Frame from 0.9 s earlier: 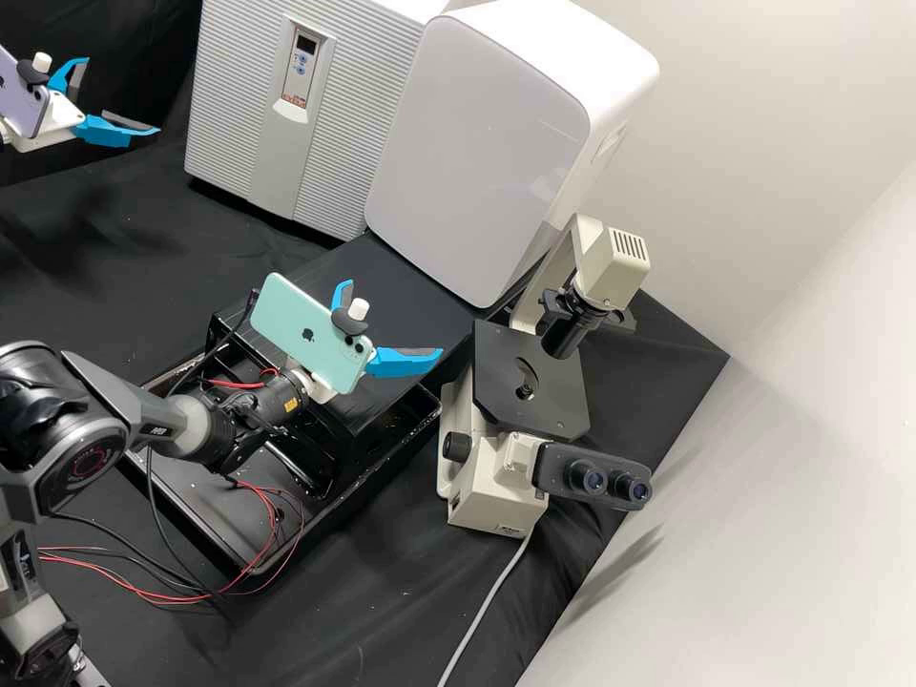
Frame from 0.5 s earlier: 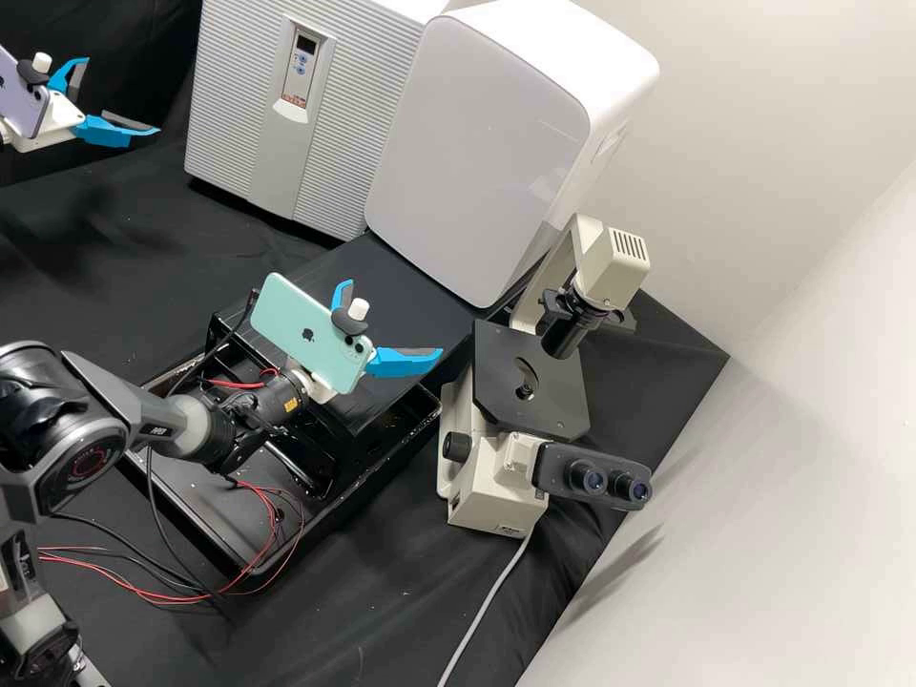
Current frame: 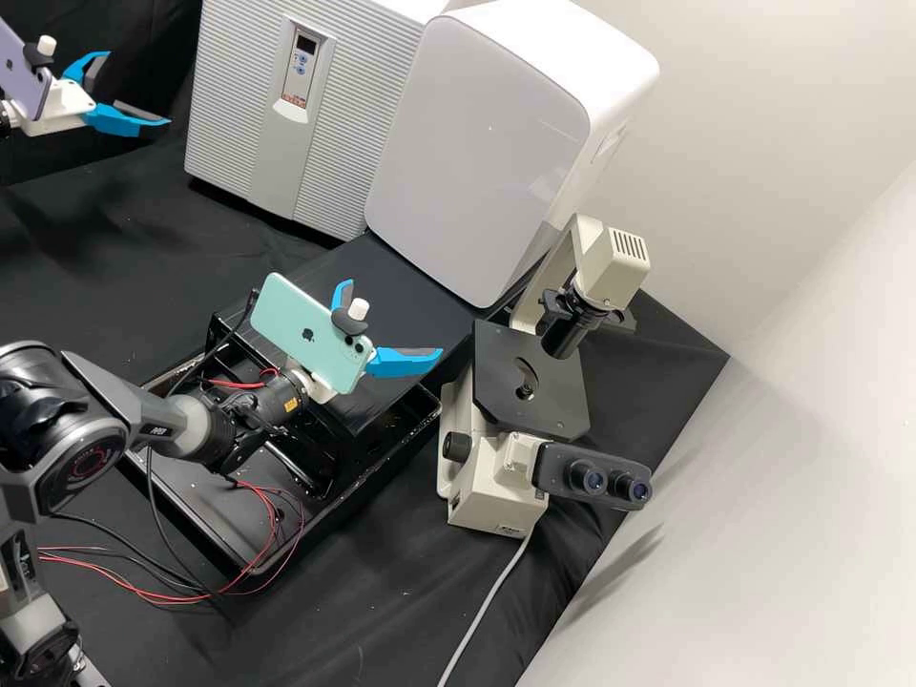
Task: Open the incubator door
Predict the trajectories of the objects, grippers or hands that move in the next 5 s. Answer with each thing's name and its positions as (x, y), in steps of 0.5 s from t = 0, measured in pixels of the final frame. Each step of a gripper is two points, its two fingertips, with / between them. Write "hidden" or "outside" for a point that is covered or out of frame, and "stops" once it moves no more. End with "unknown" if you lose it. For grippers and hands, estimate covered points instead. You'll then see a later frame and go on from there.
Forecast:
left gripper: (110, 53)/(170, 122) (152, 28)/(201, 98) (190, 16)/(228, 82) (212, 22)/(247, 84) (214, 33)/(251, 93) (210, 41)/(247, 100) (208, 49)/(243, 106) (207, 49)/(241, 105) (206, 50)/(238, 98) (205, 50)/(233, 89) (203, 50)/(226, 82)

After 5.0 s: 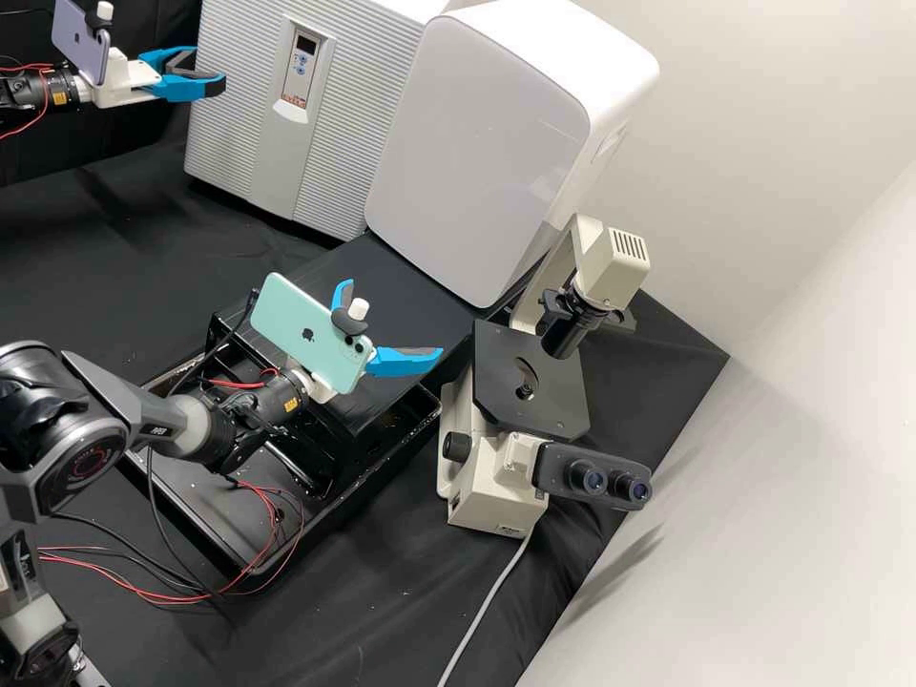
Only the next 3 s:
white ribbed incubator door: (293, 103) (293, 104) (291, 111) (295, 125) (318, 149) (325, 153) (325, 153)
left gripper: (203, 50)/(226, 82) (200, 52)/(218, 74) (191, 65)/(201, 84) (182, 95)/(187, 116) (171, 128)/(172, 153) (151, 78)/(159, 105) (113, 66)/(141, 103)

